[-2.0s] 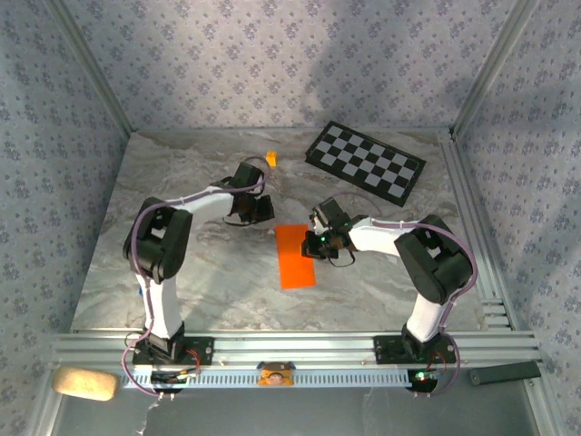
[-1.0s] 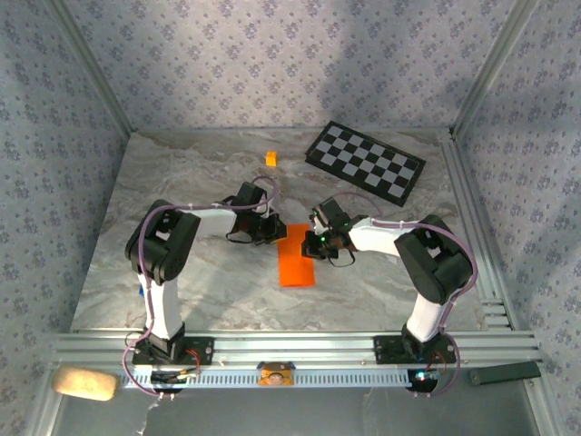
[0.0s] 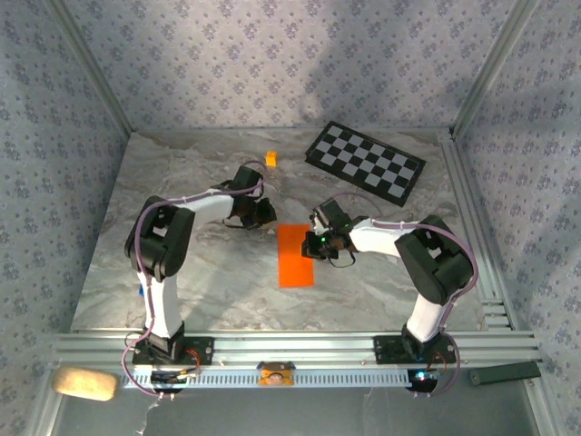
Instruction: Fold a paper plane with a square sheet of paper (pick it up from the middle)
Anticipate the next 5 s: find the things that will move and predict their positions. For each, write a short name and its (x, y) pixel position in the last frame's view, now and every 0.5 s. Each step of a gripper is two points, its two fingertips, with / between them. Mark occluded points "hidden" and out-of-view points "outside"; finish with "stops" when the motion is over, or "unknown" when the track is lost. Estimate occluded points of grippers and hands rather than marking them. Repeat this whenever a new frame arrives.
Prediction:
robot's left gripper: (271, 221)/(274, 220) (286, 241)/(289, 240) (281, 254)/(283, 253) (286, 253)/(289, 251) (284, 264)/(286, 262) (289, 265)/(292, 264) (284, 281)/(287, 280) (275, 256)/(277, 255) (291, 229)/(293, 228) (287, 233)/(289, 233) (286, 233)/(288, 233)
robot's right gripper: (305, 255)/(305, 255) (306, 255)/(306, 255) (306, 255)/(306, 255) (306, 255)/(306, 255) (306, 255)/(306, 255) (305, 255)/(306, 255) (305, 255)/(306, 255) (305, 251)/(313, 252) (330, 260)/(338, 263) (318, 269)/(326, 273) (312, 279)/(322, 284)

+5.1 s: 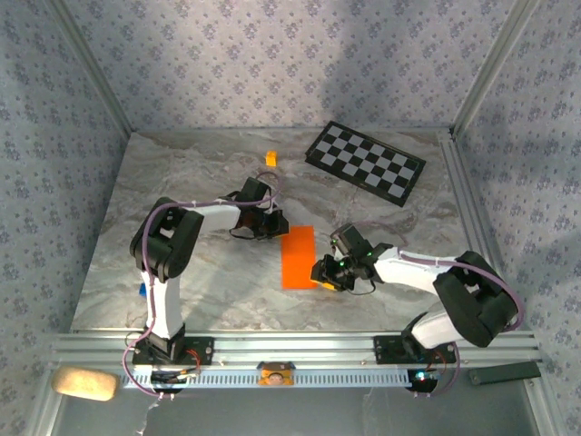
robot's left gripper: (286, 233)/(288, 233) (286, 233)/(288, 233) (284, 235)/(286, 235) (286, 232)/(288, 231) (284, 237)/(286, 236) (285, 237)/(286, 236) (285, 237)/(286, 236) (286, 236)/(288, 236) (286, 236)/(288, 235) (284, 234)/(295, 230) (291, 232)/(303, 236)
robot's right gripper: (312, 279)/(322, 284) (308, 277)/(317, 282) (312, 277)/(320, 281) (313, 279)/(322, 284) (310, 280)/(320, 286) (309, 280)/(318, 286) (306, 273)/(314, 279) (305, 262)/(312, 268) (307, 260)/(310, 263) (309, 259)/(309, 259) (310, 252)/(310, 252)

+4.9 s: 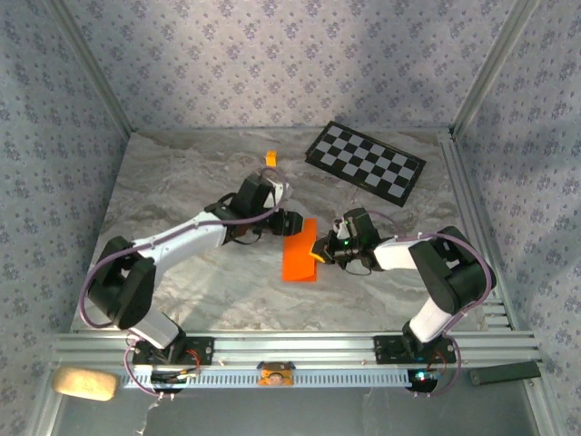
robot's left gripper: (288, 223)/(301, 224) (297, 262)/(309, 274) (308, 265)/(318, 280) (309, 266)/(315, 276) (311, 270)/(311, 270) (306, 262)/(306, 262) (307, 263)/(307, 263) (306, 263)/(306, 263) (304, 263)/(307, 264) (304, 265)/(304, 265) (300, 262)/(300, 262)
robot's right gripper: (310, 252)/(310, 253) (311, 251)/(312, 251) (312, 251)/(312, 251) (312, 251)/(313, 251) (312, 248)/(314, 250) (332, 239)/(338, 246) (327, 255)/(331, 257) (315, 263)/(318, 265) (311, 261)/(314, 263) (311, 261)/(314, 263) (312, 272)/(312, 272)

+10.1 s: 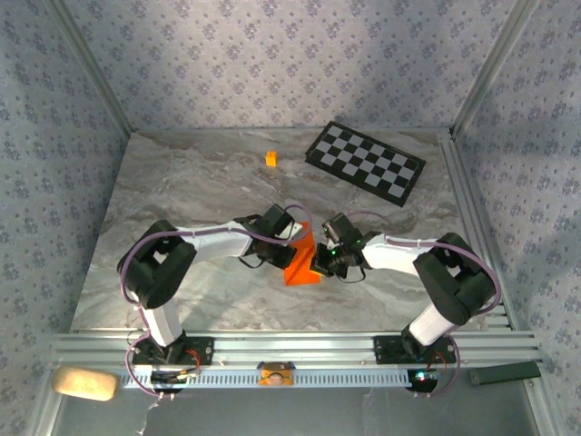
robot's right gripper: (312, 270)/(313, 270) (313, 270)/(313, 270) (313, 270)/(313, 270) (313, 270)/(313, 270) (313, 270)/(313, 270) (313, 270)/(313, 270) (313, 270)/(313, 270) (313, 270)/(314, 270) (314, 269)/(315, 269) (304, 254)/(305, 254) (299, 256)/(299, 256)

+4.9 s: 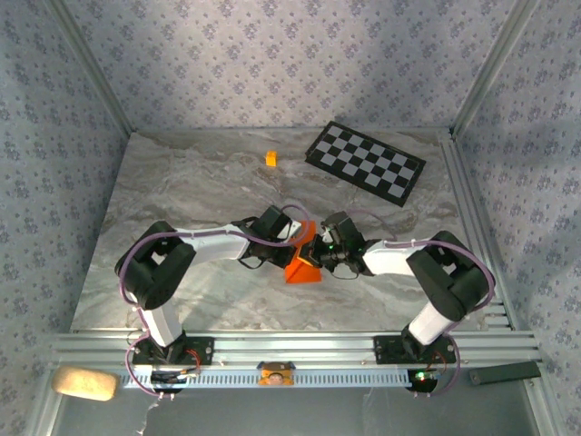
robot's left gripper: (290, 258)/(290, 258) (290, 258)/(290, 258) (290, 258)/(290, 258) (290, 258)/(290, 258) (290, 258)/(290, 258) (291, 258)/(291, 258) (291, 258)/(291, 258) (291, 258)/(291, 258) (291, 258)/(291, 258) (291, 258)/(291, 258) (278, 251)/(287, 254)
robot's right gripper: (299, 256)/(299, 256) (299, 258)/(299, 258) (302, 260)/(303, 260) (311, 253)/(311, 253) (312, 245)/(312, 245) (318, 246)/(319, 246) (310, 244)/(310, 244) (310, 254)/(310, 255) stops

